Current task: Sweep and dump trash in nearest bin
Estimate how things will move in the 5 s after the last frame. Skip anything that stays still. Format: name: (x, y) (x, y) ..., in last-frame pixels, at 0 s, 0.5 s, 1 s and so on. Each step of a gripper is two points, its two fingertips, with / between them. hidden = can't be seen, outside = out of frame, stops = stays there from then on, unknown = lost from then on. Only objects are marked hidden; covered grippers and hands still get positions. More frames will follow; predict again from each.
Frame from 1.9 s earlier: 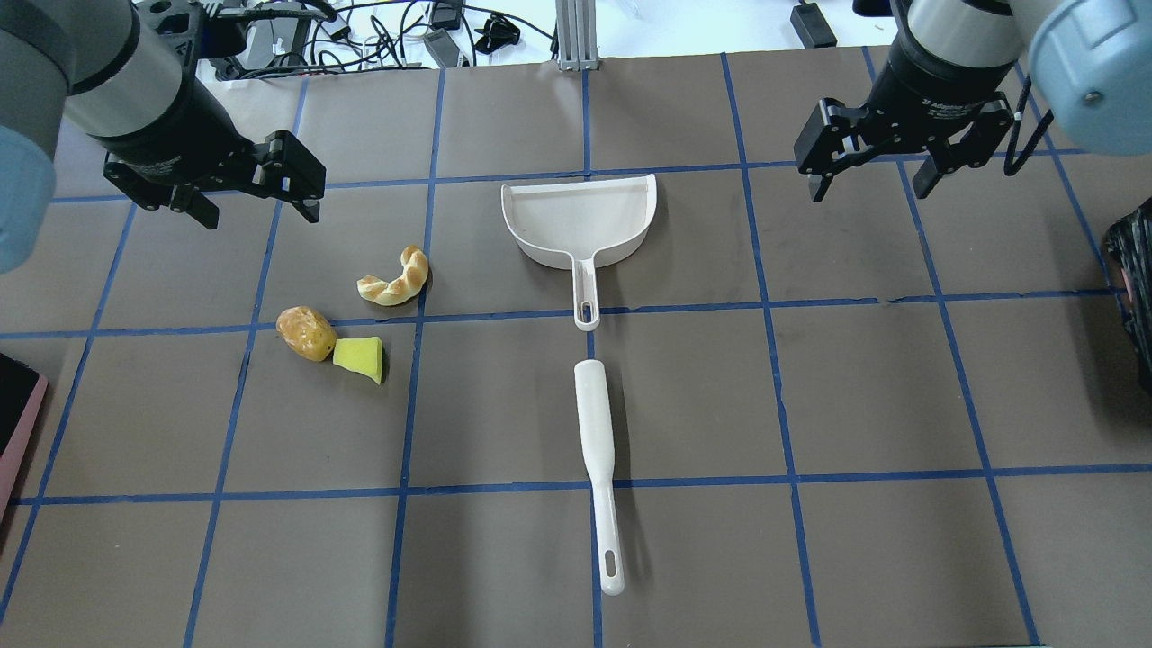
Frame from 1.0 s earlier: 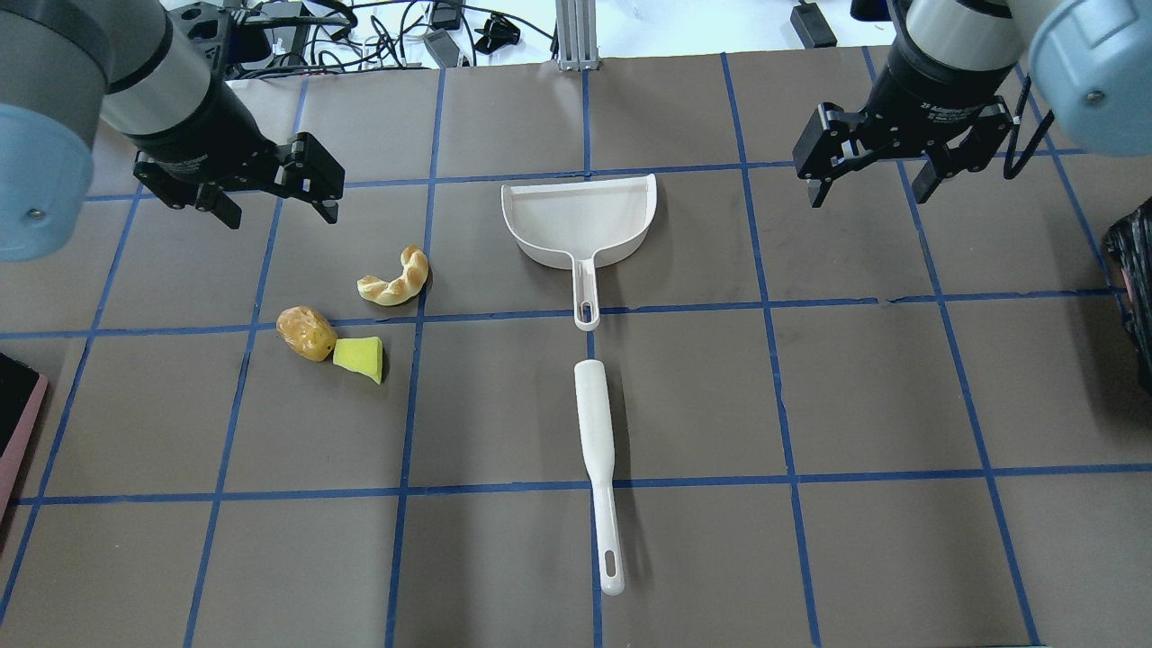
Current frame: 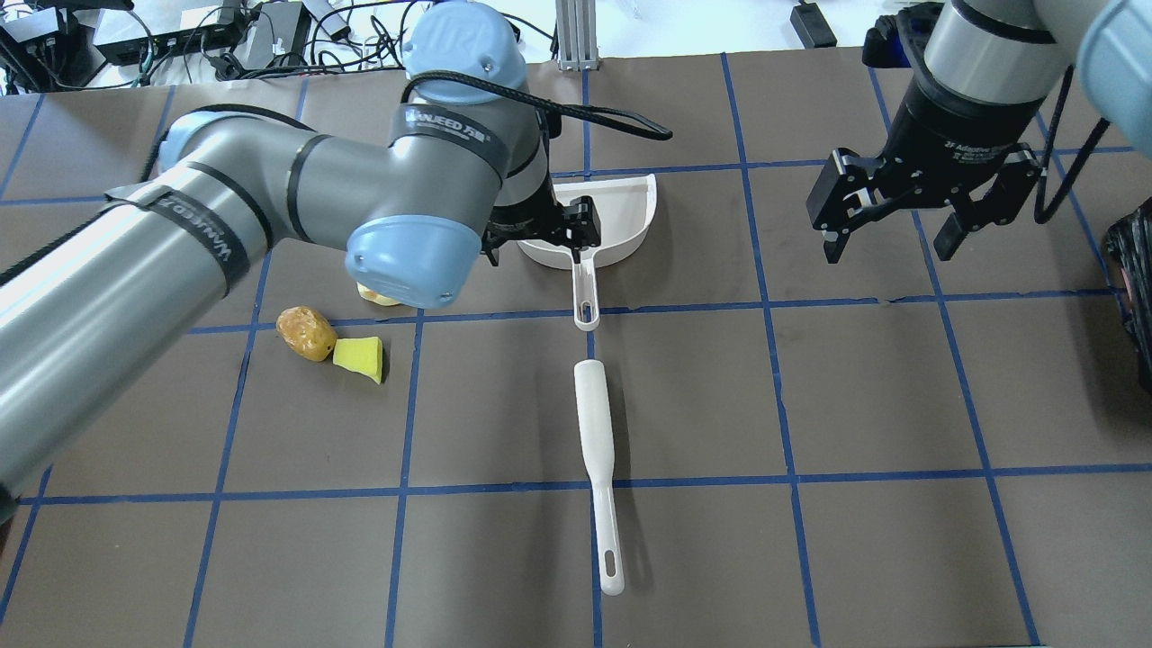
white dustpan: (580, 230) (580, 230) (580, 230) (592, 230) (607, 229) (607, 229) (607, 229) (608, 230) (608, 229) (573, 192) (463, 112)
robot's left gripper: (503, 261)/(577, 257) (556, 289)/(626, 287) (563, 305)/(626, 305) (588, 320)/(615, 320) (598, 310)/(621, 309) (596, 312)/(622, 311) (580, 313)/(637, 310) (585, 314)/(634, 311) (597, 315)/(621, 314) (571, 283)/(595, 281) (434, 198)/(458, 196)
robot's right gripper: (833, 257)/(936, 256) (832, 350)/(932, 353) (824, 432)/(915, 430) (758, 498)/(843, 489) (673, 524)/(752, 514) (595, 549)/(672, 536) (578, 557)/(647, 543) (574, 571)/(628, 559) (576, 565)/(626, 555) (583, 553)/(632, 549) (589, 546)/(631, 543)

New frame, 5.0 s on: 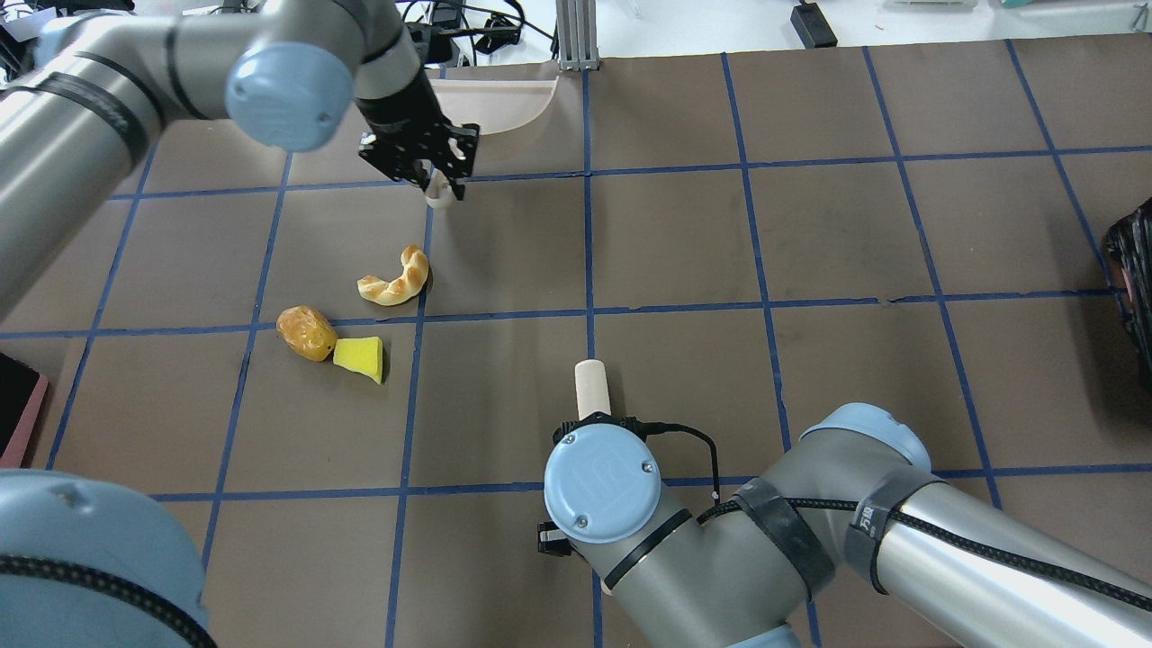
white dustpan: (464, 112) (343, 131) (238, 209) (161, 280) (171, 299) (182, 319) (191, 335) stops
white hand brush: (599, 468) (599, 468) (600, 447) (591, 425) (545, 408) (499, 392) (461, 378) hidden hidden hidden hidden
robot's left gripper: (436, 198)/(460, 196) (249, 200)/(270, 204) (66, 253)/(76, 268) (1, 296)/outside (24, 308)/(14, 329) (52, 315)/(42, 335) (68, 312)/(58, 331) stops
robot's right gripper: (589, 546)/(631, 543) (598, 546)/(628, 543) (600, 537)/(622, 535) (599, 496)/(621, 496) (594, 460)/(616, 465) (509, 431)/(529, 439) (395, 442)/(412, 453) (343, 465)/(358, 478) (311, 476)/(325, 490) (304, 488)/(317, 502) (272, 469)/(287, 480)

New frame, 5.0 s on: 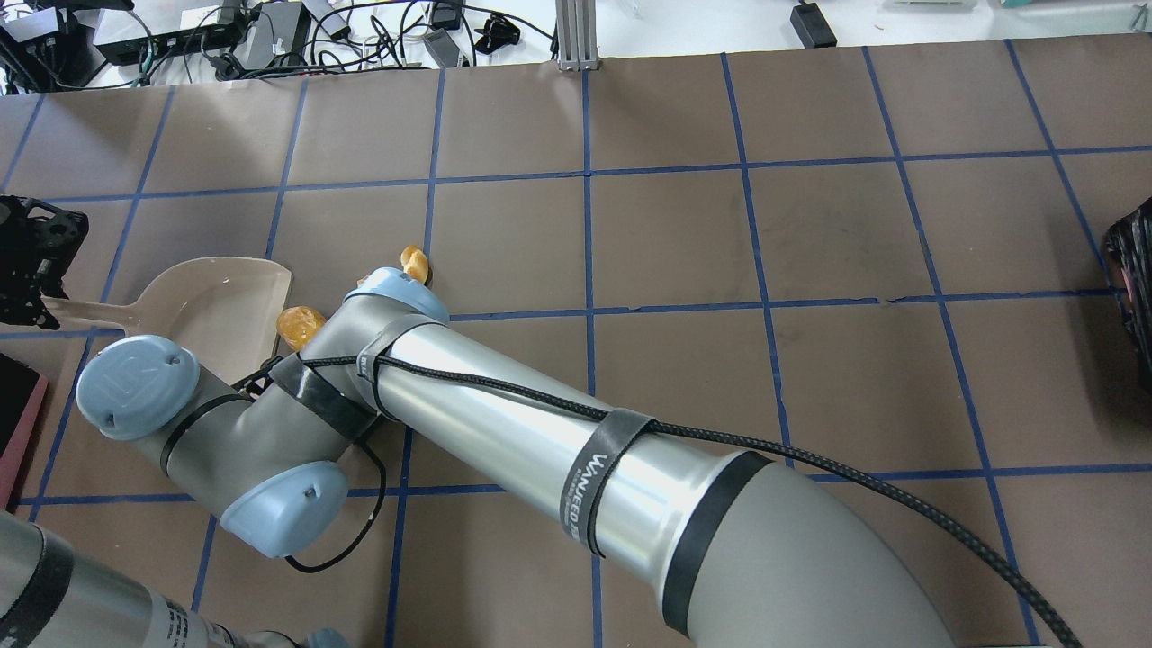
white hand brush: hidden hidden (218, 396) (266, 359) (356, 304) (402, 288) (388, 295) (310, 327) (232, 359) (282, 343) (300, 349)
golden-brown bread roll: (306, 333) hidden hidden hidden (192, 364) (196, 362) (198, 362) hidden hidden (198, 362) (198, 362)
robot's right gripper: (272, 469)/(287, 480) (240, 465)/(261, 468) (217, 469)/(240, 466) (231, 420)/(254, 422) (338, 352)/(357, 359) (376, 335)/(394, 344) (339, 363)/(358, 368) (239, 426)/(262, 425) (213, 433)/(237, 433) (286, 411)/(308, 412) (286, 417)/(307, 419)

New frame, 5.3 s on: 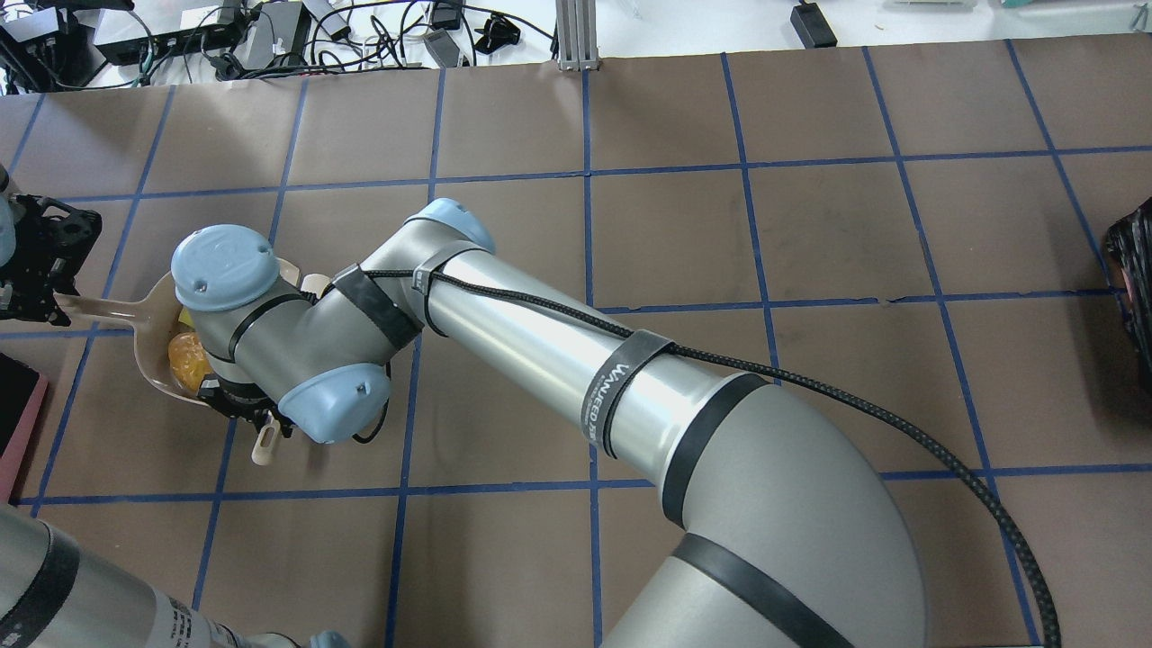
white dustpan: (203, 329) (203, 329) (203, 328) (203, 322) (201, 312) (200, 302) (167, 278) (121, 249) hidden hidden hidden
white hand brush: (293, 364) (363, 303) (433, 243) (491, 242) (538, 300) (585, 358) (596, 398) (594, 430) (595, 441) stops
curved croissant: hidden hidden (230, 353) (231, 348) (232, 338) (234, 328) (204, 306) (164, 279) hidden hidden hidden
golden-brown bread roll: (198, 362) (191, 359) (184, 356) (180, 350) (179, 341) (178, 332) (146, 313) (101, 289) hidden hidden hidden
yellow sponge piece: (205, 319) (202, 315) (199, 311) (197, 305) (196, 295) (195, 285) (160, 264) (113, 239) hidden hidden hidden
robot's left gripper: (83, 307)/(73, 326) (83, 307)/(73, 326) (83, 306)/(73, 325) (79, 300)/(69, 319) (75, 290)/(64, 309) (75, 283)/(66, 303) (46, 264)/(38, 285) outside outside outside outside
robot's right gripper: (246, 434)/(268, 437) (214, 444)/(237, 448) (334, 351)/(354, 357) (519, 259)/(539, 265) (634, 323)/(656, 326) (608, 442)/(630, 438) (592, 494)/(614, 491) (596, 506)/(618, 504) (595, 514)/(617, 512) (593, 512)/(622, 510) (583, 502)/(629, 498)

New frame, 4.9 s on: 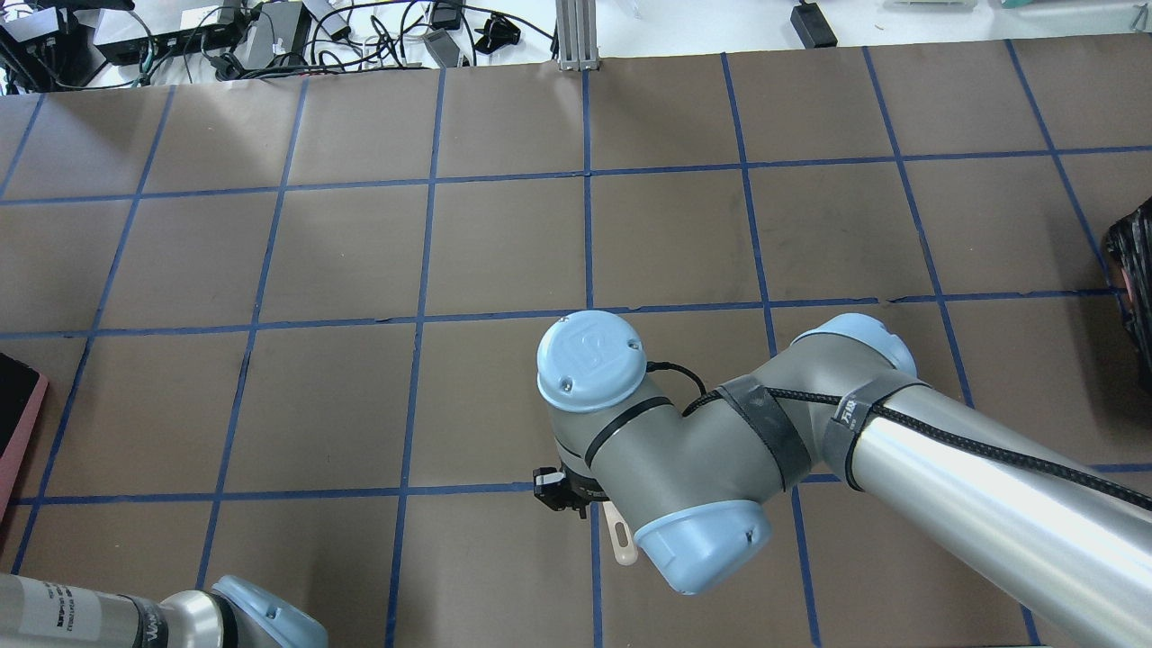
white dustpan: hidden hidden hidden hidden hidden hidden hidden (18, 252) (74, 214) (184, 138) (272, 111)
robot's left gripper: outside outside outside outside outside outside outside outside outside (53, 180)/(66, 199) (182, 186)/(205, 193)
robot's right gripper: (585, 509)/(629, 505) (584, 436)/(638, 430) (631, 337)/(718, 328) (731, 265)/(831, 258) (758, 243)/(857, 236) (764, 242)/(863, 234) (768, 245)/(868, 236) (767, 247)/(867, 238) stops

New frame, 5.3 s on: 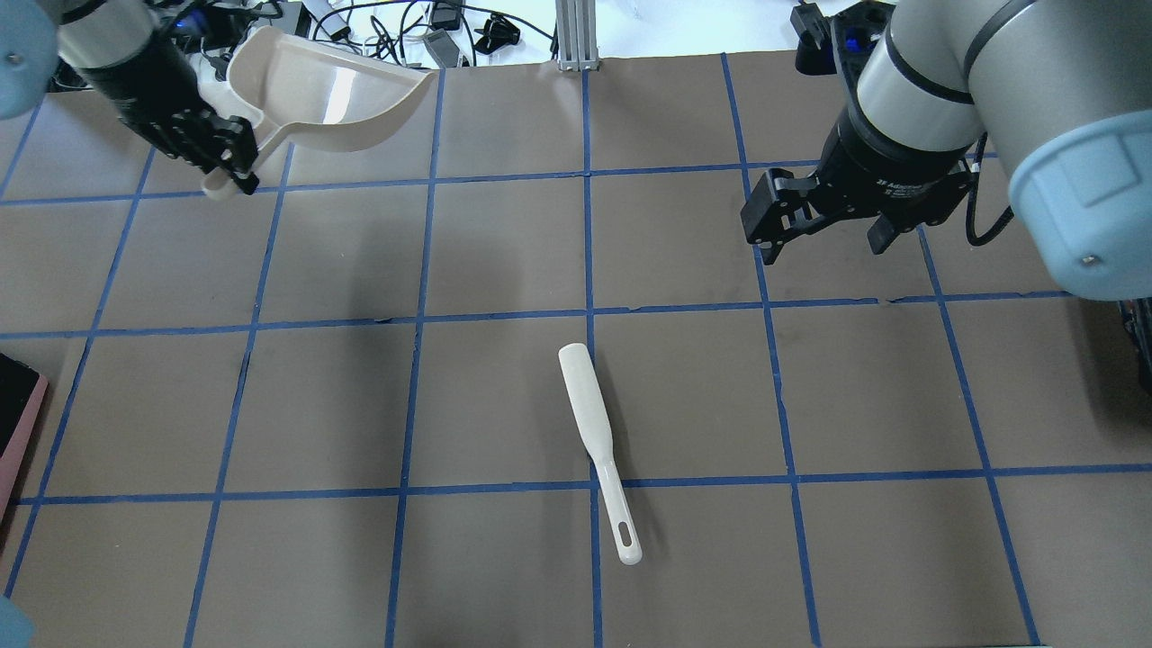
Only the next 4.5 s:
white dustpan: (319, 101) (431, 117) (497, 140) (558, 168) (577, 185) (589, 200) (590, 211) (590, 218) (592, 223) (595, 231)
robot's left gripper: (259, 186)/(284, 191) (382, 204)/(408, 206) (462, 220)/(487, 220) (532, 243)/(556, 244) (562, 256)/(586, 256) (568, 279)/(592, 278) (566, 284)/(591, 284) (566, 287)/(590, 287) (565, 289)/(589, 289) (568, 301)/(592, 301)

